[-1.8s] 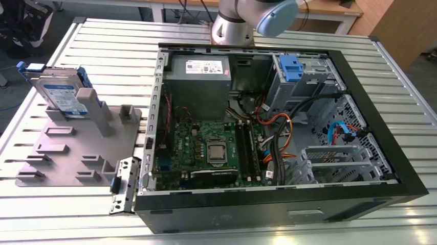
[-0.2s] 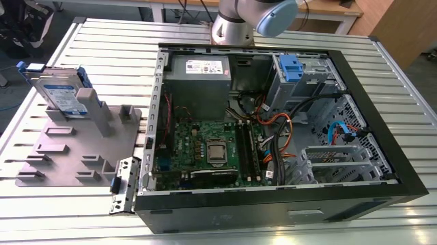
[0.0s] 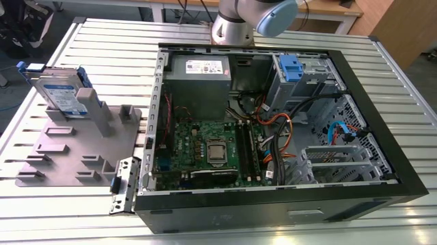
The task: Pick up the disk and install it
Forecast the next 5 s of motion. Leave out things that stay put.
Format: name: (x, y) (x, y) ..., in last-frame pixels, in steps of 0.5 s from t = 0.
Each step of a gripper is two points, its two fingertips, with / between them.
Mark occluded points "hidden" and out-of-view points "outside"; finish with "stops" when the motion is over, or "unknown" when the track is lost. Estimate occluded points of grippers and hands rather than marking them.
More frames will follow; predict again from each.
black two-finger gripper: (33, 56)/(36, 55) (33, 57)/(37, 56) (35, 58)/(38, 57) (36, 60)/(39, 58) (37, 61)/(40, 59) (38, 62)/(41, 60) stops

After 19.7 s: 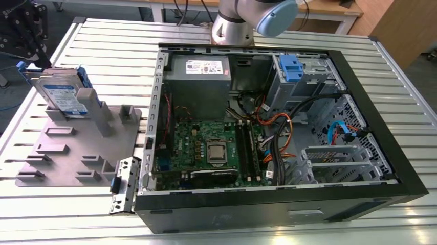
black two-finger gripper: (46, 68)/(48, 65) (46, 68)/(48, 65) (47, 68)/(49, 65) (48, 67)/(50, 65) (49, 67)/(51, 65) (50, 68)/(52, 65) (51, 68)/(53, 65) (47, 71)/(55, 62) (44, 74)/(57, 59) (42, 76)/(59, 56) (43, 78)/(60, 58)

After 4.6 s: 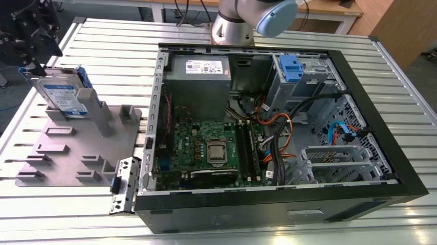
black two-finger gripper: (42, 76)/(59, 56) (44, 78)/(60, 58) (46, 81)/(61, 60) (48, 83)/(62, 63) (51, 85)/(63, 65) (52, 87)/(64, 67) (53, 88)/(65, 68) stops

